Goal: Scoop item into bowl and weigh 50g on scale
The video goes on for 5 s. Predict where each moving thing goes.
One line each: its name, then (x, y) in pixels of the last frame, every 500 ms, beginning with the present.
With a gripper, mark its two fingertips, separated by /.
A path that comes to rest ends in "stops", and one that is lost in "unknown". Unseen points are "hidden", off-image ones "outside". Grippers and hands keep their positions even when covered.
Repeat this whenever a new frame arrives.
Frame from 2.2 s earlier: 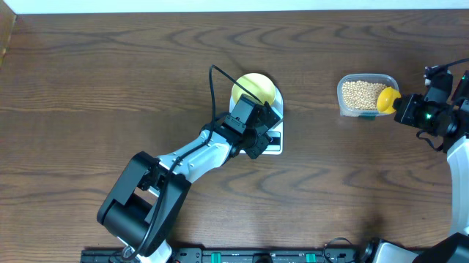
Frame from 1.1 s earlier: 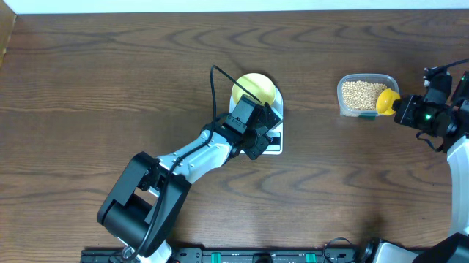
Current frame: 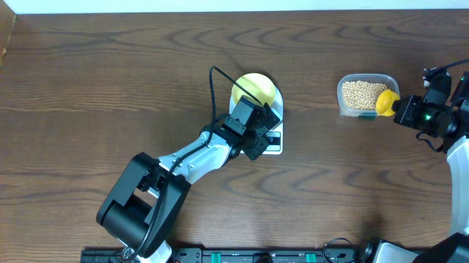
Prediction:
robot's left gripper: (262, 138)/(263, 139) (262, 138)/(263, 138) (262, 137)/(263, 138) (262, 137)/(263, 138) (259, 134)/(260, 135) (261, 137)/(261, 138) (261, 139)/(262, 140) (261, 139)/(262, 140) (259, 136)/(260, 137) (257, 122)/(258, 123) (256, 120)/(256, 121)

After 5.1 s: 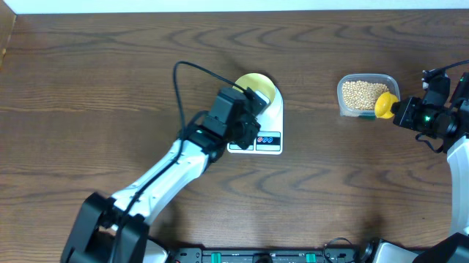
yellow measuring scoop: (388, 105) (385, 105) (385, 104) (385, 103) (385, 103) (384, 102) (384, 102) (384, 102) (384, 99) (385, 91) (388, 80)
robot's left gripper: (254, 119)/(255, 120) (223, 127)/(225, 128) (210, 118)/(237, 140) (204, 121)/(230, 147) (203, 118)/(227, 144) (198, 119)/(220, 146) (197, 112)/(219, 140) stops
robot's right gripper: (394, 106)/(394, 106) (392, 106)/(392, 106) (392, 105)/(392, 105) (393, 104)/(393, 104) (392, 104)/(392, 104) (391, 103)/(391, 103) (391, 103)/(391, 103) (391, 103)/(391, 103) (391, 103)/(391, 103) (390, 100)/(390, 100) (395, 74)/(395, 74)

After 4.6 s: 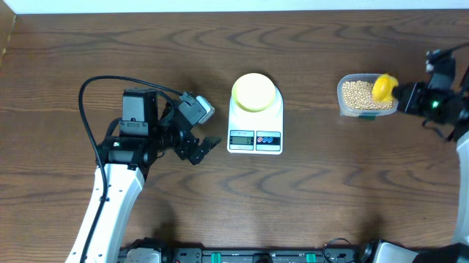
yellow measuring scoop: (385, 88) (388, 77) (396, 79) (390, 81) (374, 84) (370, 92) (367, 95) (374, 94) (386, 91) (388, 91) (378, 94)
robot's right gripper: (394, 89)/(394, 89) (396, 75)/(396, 75) (403, 73)/(403, 73) (396, 77)/(396, 77) (378, 79)/(378, 79) (373, 88)/(373, 88) (364, 89)/(364, 89) (376, 86)/(376, 86) (385, 81)/(385, 81) (388, 79)/(388, 79) (374, 89)/(374, 89)

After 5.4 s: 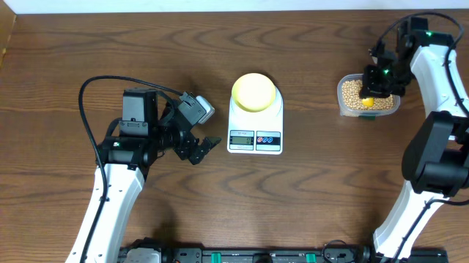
yellow measuring scoop: (368, 97) (371, 95) (378, 90) (385, 85) (371, 80) (326, 75) (281, 69) (272, 73) (263, 77) (268, 76) (293, 65)
robot's right gripper: (361, 95)/(361, 95) (374, 93)/(374, 93) (401, 91)/(401, 91) (407, 87)/(407, 87) (396, 79)/(396, 79) (353, 67)/(353, 67) (295, 68)/(295, 68) (271, 82)/(271, 82) (268, 81)/(268, 81) (260, 74)/(260, 74) (261, 68)/(261, 68)

